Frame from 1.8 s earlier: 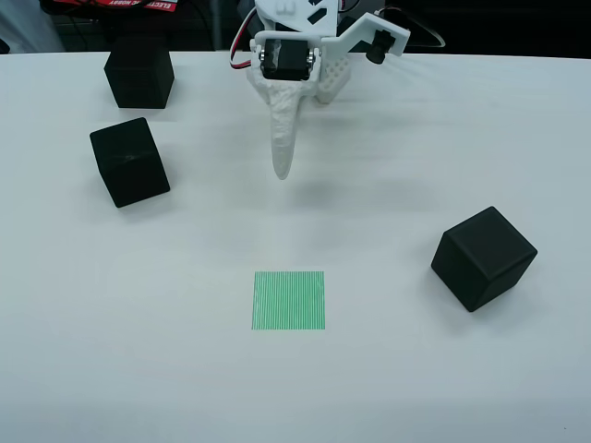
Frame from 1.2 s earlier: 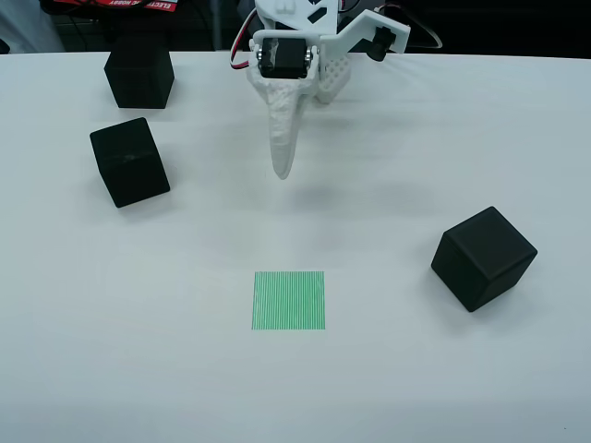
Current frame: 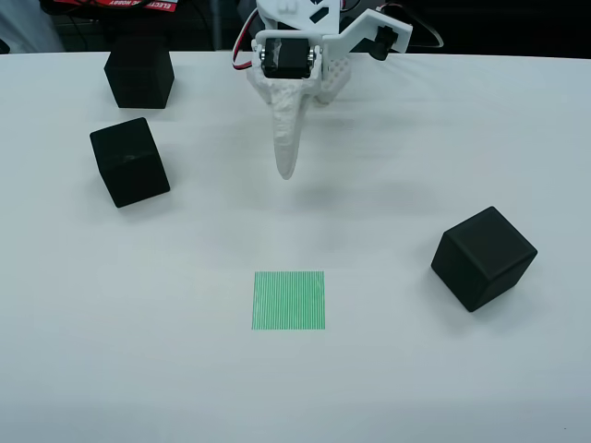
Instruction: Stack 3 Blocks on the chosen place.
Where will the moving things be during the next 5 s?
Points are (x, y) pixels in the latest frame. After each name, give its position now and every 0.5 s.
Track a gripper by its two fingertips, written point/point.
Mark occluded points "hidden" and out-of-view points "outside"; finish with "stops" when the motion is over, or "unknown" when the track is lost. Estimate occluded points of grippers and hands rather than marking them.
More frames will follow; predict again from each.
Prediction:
black cube: (484, 258) (484, 258) (484, 258) (484, 258) (484, 258) (484, 258) (486, 256) (489, 254) (465, 257) (348, 272) (291, 259)
white robot gripper: (286, 173)/(286, 177) (313, 161)/(330, 165) (340, 150)/(373, 153) (368, 145)/(421, 152) (400, 171)/(479, 202) (422, 204)/(499, 252) (433, 216)/(505, 263) (444, 227)/(511, 275) (431, 241)/(484, 290) (333, 257)/(341, 310) (278, 243)/(278, 294)

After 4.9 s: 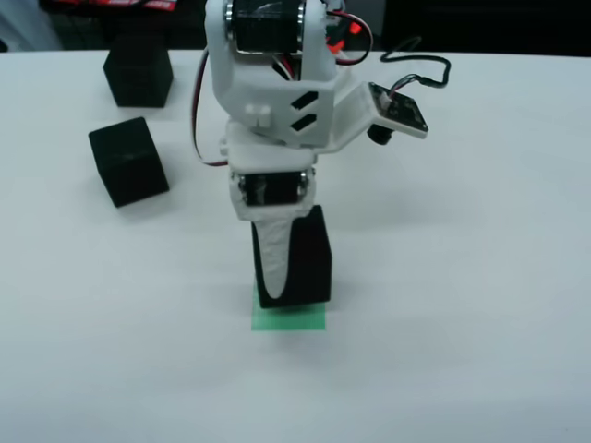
black cube: (292, 258) (286, 264) (281, 271) stops
black cube: (130, 162) (130, 162) (130, 162) (130, 162) (130, 162) (130, 162) (135, 163) (156, 164) (181, 169) (216, 192) (251, 215)
white robot gripper: (278, 246)/(275, 296) (277, 231)/(291, 285) (276, 216)/(306, 273) (204, 150)/(237, 200) (140, 101)/(146, 144) (129, 112)/(128, 155) (132, 136)/(144, 179) (149, 141)/(164, 183) (170, 150)/(188, 191) (204, 173)/(228, 217) (238, 196)/(268, 243)

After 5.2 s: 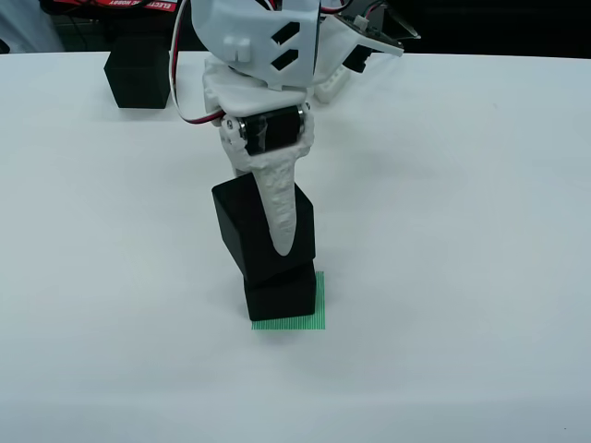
black cube: (139, 73) (139, 73) (139, 73) (139, 73) (139, 73) (139, 73) (138, 72) (130, 70) (77, 67) (114, 72) (151, 76)
white robot gripper: (251, 205)/(284, 254) (252, 209)/(285, 259) (218, 166)/(253, 208) (184, 123)/(222, 157) (166, 96)/(191, 127) (152, 74)/(160, 102) (139, 56)/(134, 83) (132, 59)/(127, 85) (86, 55)/(78, 87) (112, 55)/(137, 84) (139, 55)/(196, 82)

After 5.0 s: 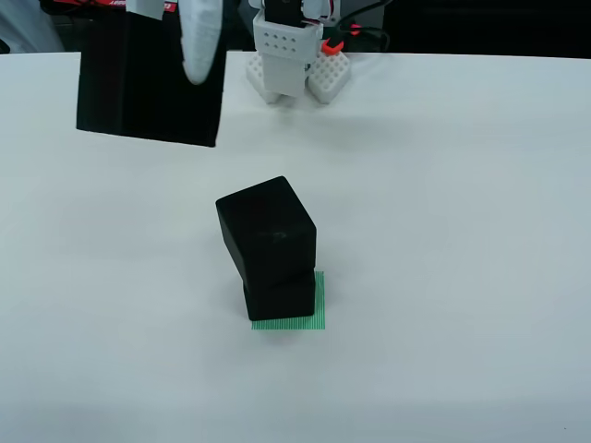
black cube: (151, 76) (190, 97) (229, 118) (238, 141) (247, 163) (251, 176) (248, 176) (247, 176) stops
white robot gripper: (139, 55)/(196, 82) (163, 85)/(247, 102) (187, 115)/(298, 121) (196, 138)/(303, 144) (204, 161)/(308, 167) (207, 175)/(310, 179) (202, 172)/(309, 174) (198, 141)/(311, 143) (215, 95)/(318, 89) (227, 101)/(296, 87) (247, 110)/(286, 94)

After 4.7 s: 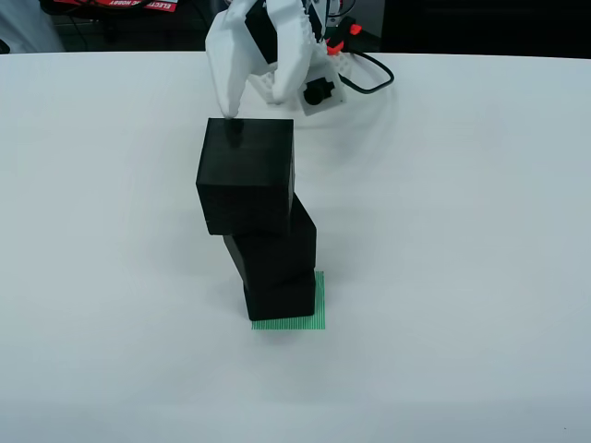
black cube: (247, 176) (245, 169) (244, 161) stops
white robot gripper: (230, 116)/(279, 101) (258, 106)/(291, 90) (286, 96)/(304, 80) (307, 69)/(317, 53) (311, 59)/(322, 43) (300, 104)/(305, 97) (284, 146)/(283, 149) (279, 167)/(278, 171) stops

